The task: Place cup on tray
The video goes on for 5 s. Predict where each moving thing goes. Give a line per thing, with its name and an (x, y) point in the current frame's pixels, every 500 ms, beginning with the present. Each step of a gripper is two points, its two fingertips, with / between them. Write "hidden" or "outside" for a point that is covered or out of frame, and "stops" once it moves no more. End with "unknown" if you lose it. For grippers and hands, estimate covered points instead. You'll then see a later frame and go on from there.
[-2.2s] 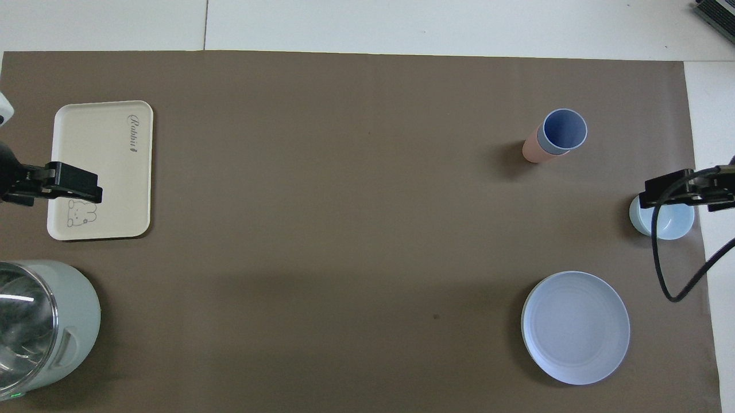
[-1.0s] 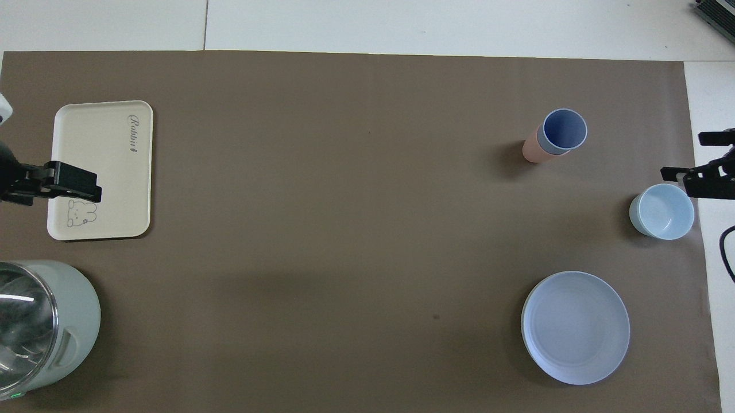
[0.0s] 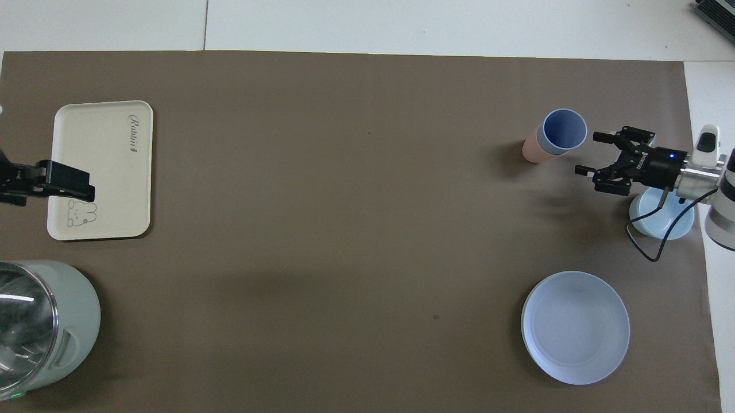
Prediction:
blue cup: (557, 133) (557, 133) (556, 132) (555, 132) (555, 132) (552, 128) (557, 116) (551, 108) (511, 114) (417, 135) (420, 135)
pink cup: (549, 139) (549, 139) (547, 138) (546, 138) (546, 138) (544, 135) (553, 123) (554, 117) (521, 123) (433, 143) (433, 143)
robot's left gripper: (87, 194)/(22, 198) (87, 194)/(22, 198) (87, 194)/(22, 198) (87, 194)/(22, 198) (87, 190)/(22, 195) (95, 182)/(34, 188) (102, 180)/(43, 187) (135, 172)/(91, 184) (248, 129)/(218, 156) (388, 123)/(355, 155) (414, 133)/(384, 157)
robot's right gripper: (592, 136)/(575, 166) (570, 130)/(554, 161) (563, 125)/(544, 155) (552, 124)/(534, 155) (548, 122)/(529, 152) (540, 120)/(522, 148) (543, 112)/(526, 139) (570, 96)/(553, 132) (513, 111)/(497, 154) (432, 125)/(415, 170) (434, 124)/(416, 169)

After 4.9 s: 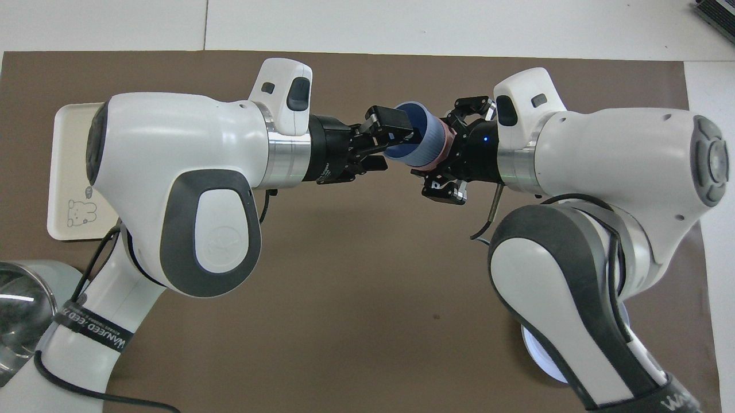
blue cup: (420, 135) (420, 133) (407, 125) (274, 93) (132, 103) (69, 141) (88, 158) (99, 162) stops
pink cup: (433, 143) (434, 142) (434, 142) (466, 122) (535, 93) (572, 109) (567, 129) (556, 135) (549, 137) stops
robot's left gripper: (416, 133)/(385, 159) (397, 142)/(392, 145) (379, 133)/(377, 134) (241, 94)/(239, 96) (87, 107)/(85, 108) (24, 144)/(21, 145) (69, 161)/(67, 162) (71, 146)/(46, 155) (78, 137)/(26, 146) (109, 147)/(44, 148) (110, 198)/(43, 199)
robot's right gripper: (434, 124)/(416, 169) (437, 122)/(419, 166) (436, 122)/(418, 167) (457, 105)/(435, 148) (544, 70)/(517, 101) (571, 91)/(551, 116) (565, 114)/(549, 141) (547, 118)/(531, 145) (550, 117)/(531, 149) (577, 101)/(557, 137) (625, 105)/(606, 142)

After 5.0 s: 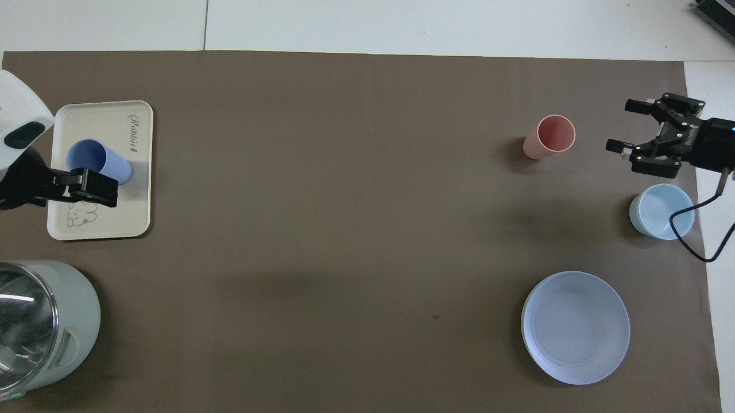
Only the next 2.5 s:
robot's left gripper: (110, 199)/(43, 199) (116, 200)/(52, 203) (101, 187)/(36, 192) (91, 178)/(26, 183) stops
robot's right gripper: (626, 105)/(607, 142) (623, 117)/(594, 150) (597, 133)/(551, 154) (678, 159)/(616, 170) outside/(677, 192) (734, 201)/(668, 197)

